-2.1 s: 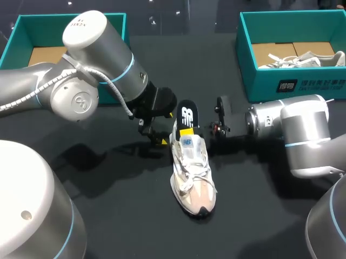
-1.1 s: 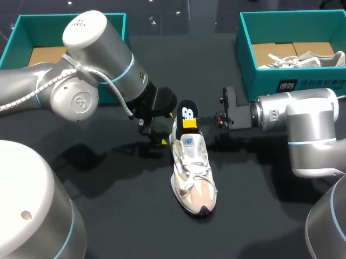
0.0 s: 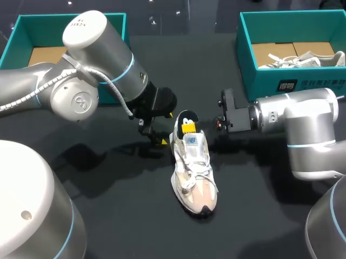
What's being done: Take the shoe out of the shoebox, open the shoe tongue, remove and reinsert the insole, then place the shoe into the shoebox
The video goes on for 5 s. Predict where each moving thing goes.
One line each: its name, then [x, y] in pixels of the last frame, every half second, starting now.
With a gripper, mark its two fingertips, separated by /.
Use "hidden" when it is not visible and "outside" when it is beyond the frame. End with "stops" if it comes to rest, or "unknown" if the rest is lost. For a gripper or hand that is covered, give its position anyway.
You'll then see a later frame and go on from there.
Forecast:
black insole with white logo: [192, 159] [192, 164] stops
robot's left gripper: [169, 120]/[164, 144] [169, 120]/[164, 144] [169, 120]/[164, 144] [169, 120]/[164, 144] [169, 120]/[164, 144] [168, 116]/[163, 141] [162, 109]/[157, 134] [157, 104]/[151, 129] [150, 97]/[139, 122] [136, 84]/[120, 108] [117, 62]/[98, 85]
robot's right gripper: [181, 131]/[182, 129] [184, 131]/[184, 131] [182, 135]/[182, 135] [183, 128]/[183, 128] [181, 132]/[182, 132] [179, 124]/[182, 122] [186, 124]/[191, 122] [198, 123]/[205, 122] [210, 120]/[218, 122] [220, 116]/[230, 119] [215, 111]/[218, 112]

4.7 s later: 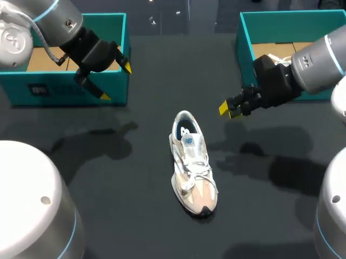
robot's left gripper: [128, 76]/[111, 99] [113, 59]/[95, 83] stops
robot's right gripper: [220, 114]/[229, 117] [208, 110]/[208, 110] [195, 108]/[195, 108] [169, 120]/[169, 120] [164, 124]/[164, 124] [163, 129]/[163, 129] [169, 134]/[169, 134] [173, 136]/[173, 136] [173, 135]/[173, 135] [177, 132]/[177, 132] [179, 136]/[179, 136]

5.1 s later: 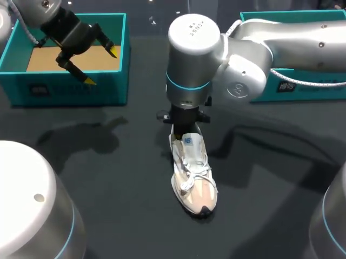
robot's right gripper: [180, 138]/[180, 138] [178, 136]/[178, 136] [177, 136]/[178, 136] [176, 142]/[176, 142] [179, 139]/[179, 139] [182, 145]/[182, 145] [181, 144]/[181, 144] [183, 139]/[183, 139] [176, 141]/[185, 139] [169, 144]/[193, 139] [169, 143]/[198, 140]

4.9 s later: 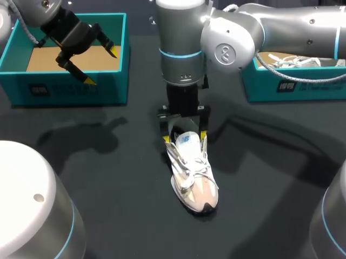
robot's right gripper: [169, 144]/[197, 140] [172, 143]/[200, 140] [173, 143]/[197, 139] [174, 144]/[198, 139] [176, 144]/[198, 138] [174, 144]/[197, 139] [179, 145]/[195, 141] [180, 148]/[197, 144] [184, 157]/[198, 154] [190, 152]/[196, 151] [192, 145]/[196, 144]

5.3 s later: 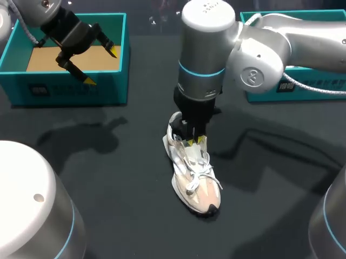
white and peach sneaker: [192, 165] [191, 165] [191, 165] [191, 165] [191, 165] [191, 165] [191, 165] [191, 165] [192, 164] [196, 160] [201, 157]
black insole with white logo: [191, 168] [191, 168] [191, 168] [191, 168] [191, 168] [191, 168] [191, 168] [191, 168] [192, 167] [196, 164] [200, 161]
robot's right gripper: [189, 145]/[194, 143] [188, 134]/[194, 131] [181, 124]/[193, 108] [180, 126]/[182, 99] [179, 124]/[173, 99] [182, 126]/[175, 106] [182, 128]/[175, 109] [180, 130]/[174, 114] [178, 133]/[172, 120] [175, 132]/[173, 127] [181, 123]/[180, 119]

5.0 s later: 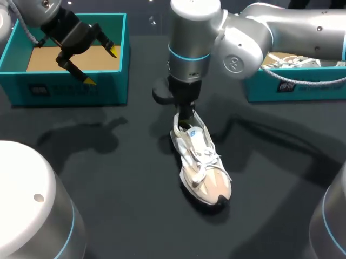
white and peach sneaker: [201, 157] [219, 132] [228, 123] [253, 95] [292, 54] [321, 23] [337, 13] [337, 15] [328, 12] [321, 12] [314, 12]
black insole with white logo: [200, 161] [218, 136] [223, 133] hidden hidden hidden hidden hidden hidden hidden hidden
robot's right gripper: [181, 123]/[180, 119] [200, 95]/[199, 90] [203, 93]/[202, 89] [229, 62]/[227, 58] [267, 23]/[265, 19] outside outside outside outside outside outside

